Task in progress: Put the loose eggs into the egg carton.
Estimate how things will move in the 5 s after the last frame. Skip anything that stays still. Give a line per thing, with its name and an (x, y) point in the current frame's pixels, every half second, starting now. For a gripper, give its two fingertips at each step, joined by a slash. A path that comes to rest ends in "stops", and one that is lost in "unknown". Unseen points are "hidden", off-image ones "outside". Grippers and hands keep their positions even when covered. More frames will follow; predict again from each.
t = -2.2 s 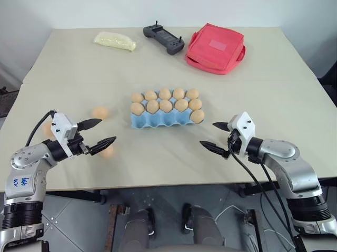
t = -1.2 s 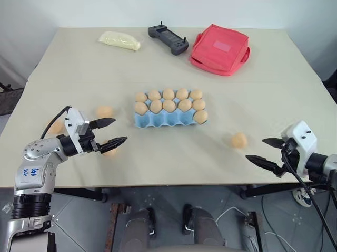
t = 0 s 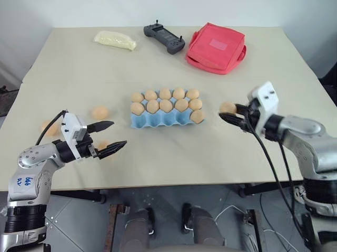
brown egg: (228, 109) (187, 107) (179, 114) stops
brown egg: (105, 149) (103, 149) (100, 150) (101, 151) (102, 150) (102, 150) (106, 139) (137, 112) (162, 106) (165, 114) (164, 118)
brown egg: (50, 129) (48, 130) (44, 132) (45, 131) (45, 130) (45, 131) (45, 130) (48, 128) (48, 129) (47, 129) (44, 132)
left gripper: (114, 122)/(127, 141) (111, 123)/(125, 142) (108, 122)/(124, 141) (81, 129)/(104, 139) (76, 140)/(103, 144) (88, 146)/(113, 148) (98, 135)/(119, 136) (131, 107)/(147, 113) (158, 98)/(172, 107) (155, 96)/(170, 108) (112, 107)/(132, 117)
right gripper: (232, 105)/(219, 114) (192, 103)/(180, 112) (184, 100)/(171, 114) (190, 108)/(183, 128) (189, 115)/(188, 139) (186, 119)/(187, 143) (190, 119)/(190, 143) (199, 117)/(196, 140) (205, 119)/(199, 142) (207, 116)/(200, 139) (203, 113)/(197, 136)

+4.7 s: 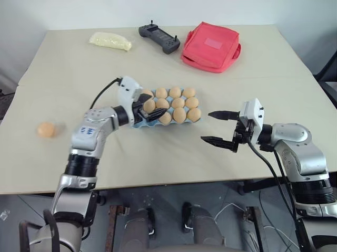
brown egg: hidden (97, 113) (95, 114) (92, 115) (94, 115) (107, 101) (135, 112) (144, 117) stops
left gripper: (152, 96)/(167, 109) (86, 114)/(109, 122) (63, 139)/(88, 141) (81, 109)/(104, 112) (90, 110)/(109, 112) (105, 94)/(121, 100) (135, 104)/(150, 113) (141, 99)/(156, 110) (105, 101)/(124, 110) (49, 131)/(75, 133) (24, 135)/(52, 131)
right gripper: (207, 114)/(201, 137) (200, 113)/(195, 136) (195, 111)/(192, 134) (197, 113)/(192, 136) (200, 114)/(195, 138) (201, 114)/(196, 137) (203, 115)/(197, 139) (205, 115)/(198, 139) (203, 114)/(197, 138) (196, 112)/(192, 135) (192, 112)/(189, 135)

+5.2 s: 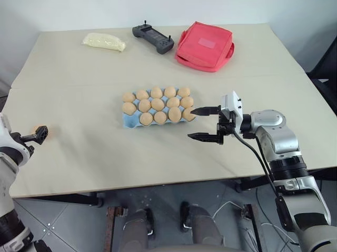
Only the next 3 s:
brown egg: (41, 132) (43, 131) (56, 127) (88, 120) (120, 112) (130, 119) (130, 119)
left gripper: (17, 133)/(46, 127) (28, 128)/(50, 125) (50, 123)/(67, 123) (86, 114)/(100, 117) (122, 105)/(134, 111) (115, 102)/(131, 113) (102, 103)/(120, 116)
right gripper: (190, 112)/(187, 135) (192, 113)/(189, 136) (195, 114)/(192, 137) (199, 114)/(194, 137) (203, 114)/(197, 138) (207, 115)/(199, 137) (209, 115)/(201, 137)

